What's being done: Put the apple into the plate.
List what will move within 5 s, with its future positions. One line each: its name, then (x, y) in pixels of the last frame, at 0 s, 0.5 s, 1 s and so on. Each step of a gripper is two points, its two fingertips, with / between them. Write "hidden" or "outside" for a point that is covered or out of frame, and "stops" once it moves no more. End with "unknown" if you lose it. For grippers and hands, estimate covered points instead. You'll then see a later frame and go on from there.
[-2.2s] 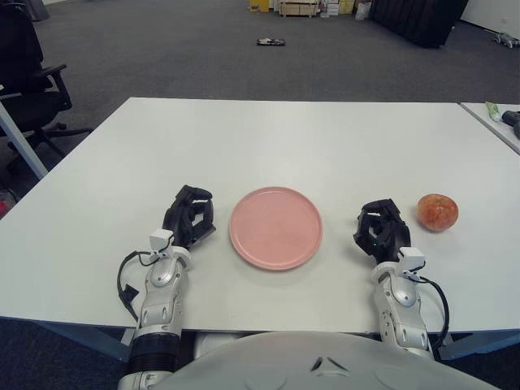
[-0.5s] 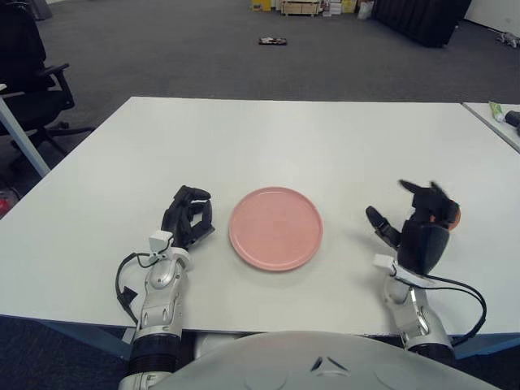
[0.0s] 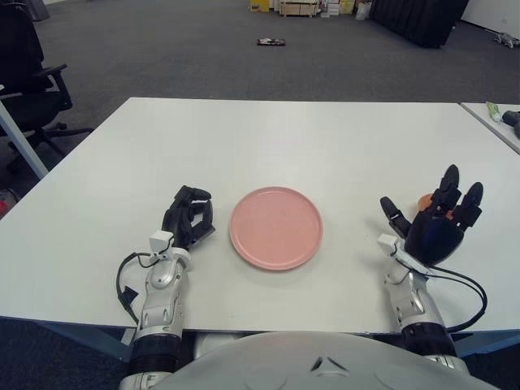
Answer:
right gripper: (383, 198)/(453, 166) (398, 199)/(478, 177) (409, 199)/(495, 185) (412, 196)/(498, 186) (409, 193)/(489, 182) (409, 191)/(476, 179) (416, 187)/(459, 180) (436, 187)/(460, 184) (451, 186)/(472, 184) (461, 181)/(481, 180) (453, 177)/(480, 173)

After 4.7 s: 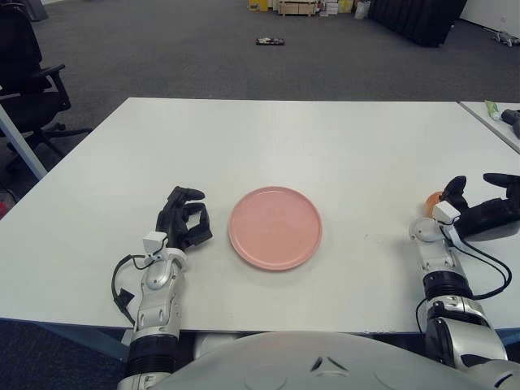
red apple: (445, 209) (445, 209) (444, 208) (445, 207) (446, 203) (446, 198) (445, 197) (446, 198) stops
right gripper: (464, 176)/(483, 175) (446, 177)/(478, 171) (423, 182)/(472, 170) (410, 194)/(464, 180) (409, 195)/(456, 182) (409, 191)/(450, 179) (411, 190)/(446, 180) (415, 189)/(447, 181) (420, 189)/(449, 181) (424, 192)/(453, 182) (424, 193)/(452, 183)

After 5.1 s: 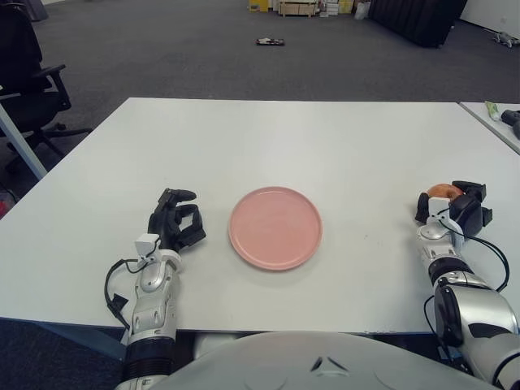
red apple: (445, 202) (444, 202) (432, 193) (422, 180) (394, 171) (346, 177) (301, 202) (285, 207) (276, 207) (267, 207) (275, 196)
right gripper: (423, 193)/(452, 183) (422, 194)/(452, 183) (409, 186)/(439, 173) (399, 175)/(428, 158) (372, 170)/(397, 148) (334, 176)/(348, 152) (307, 189)/(313, 172) (297, 198)/(300, 182) (291, 206)/(293, 191) (285, 215)/(286, 199) (283, 219)/(284, 203)

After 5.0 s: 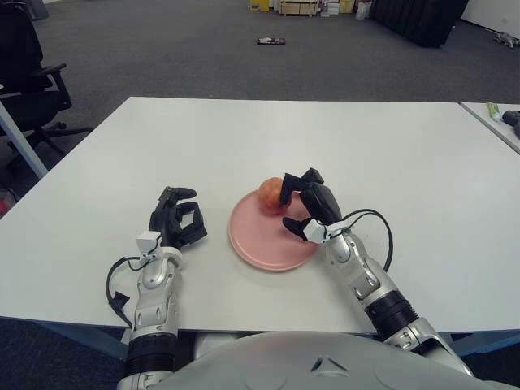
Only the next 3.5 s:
right gripper: (283, 219)/(284, 203) (284, 221)/(284, 206) (286, 223)/(287, 208) (305, 217)/(307, 206) (333, 210)/(337, 199) (347, 206)/(350, 197) (351, 211)/(349, 203) (348, 215)/(347, 210)

